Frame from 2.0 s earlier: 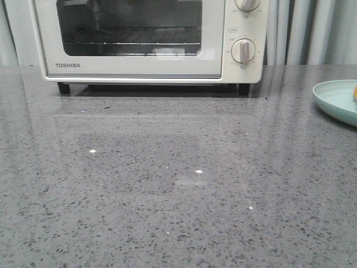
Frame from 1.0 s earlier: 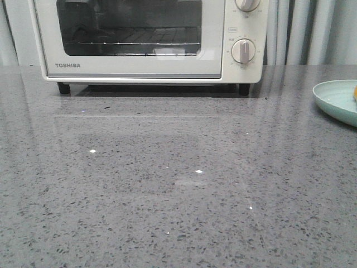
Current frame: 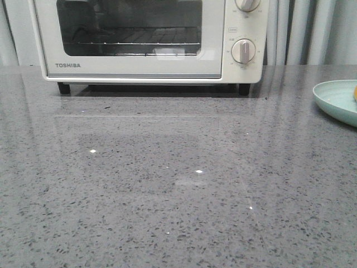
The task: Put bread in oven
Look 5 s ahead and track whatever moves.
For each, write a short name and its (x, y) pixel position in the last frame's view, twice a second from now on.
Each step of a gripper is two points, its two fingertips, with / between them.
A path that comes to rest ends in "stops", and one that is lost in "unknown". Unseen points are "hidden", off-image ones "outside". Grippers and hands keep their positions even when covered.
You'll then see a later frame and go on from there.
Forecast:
toaster oven door: (129, 38) (129, 38) (129, 38) (129, 38) (129, 38) (129, 38) (129, 38) (129, 38) (129, 38) (127, 46) (122, 84)

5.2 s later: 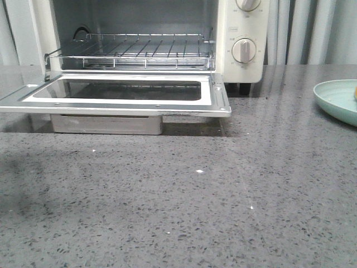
golden croissant: (356, 93) (356, 93) (356, 93) (356, 93) hidden (350, 26) (289, 14) (209, 8) (152, 12) (140, 28) (153, 35)
black gripper: outside outside outside outside outside outside outside outside outside (103, 24)/(137, 25) (123, 36)/(151, 31)

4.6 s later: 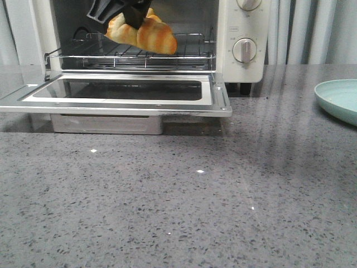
golden croissant: (142, 32) (156, 35) stops
black gripper: (105, 31)/(137, 29) (127, 37)/(155, 31) (120, 32)/(144, 35) (106, 26)/(130, 35) outside outside outside outside outside outside outside

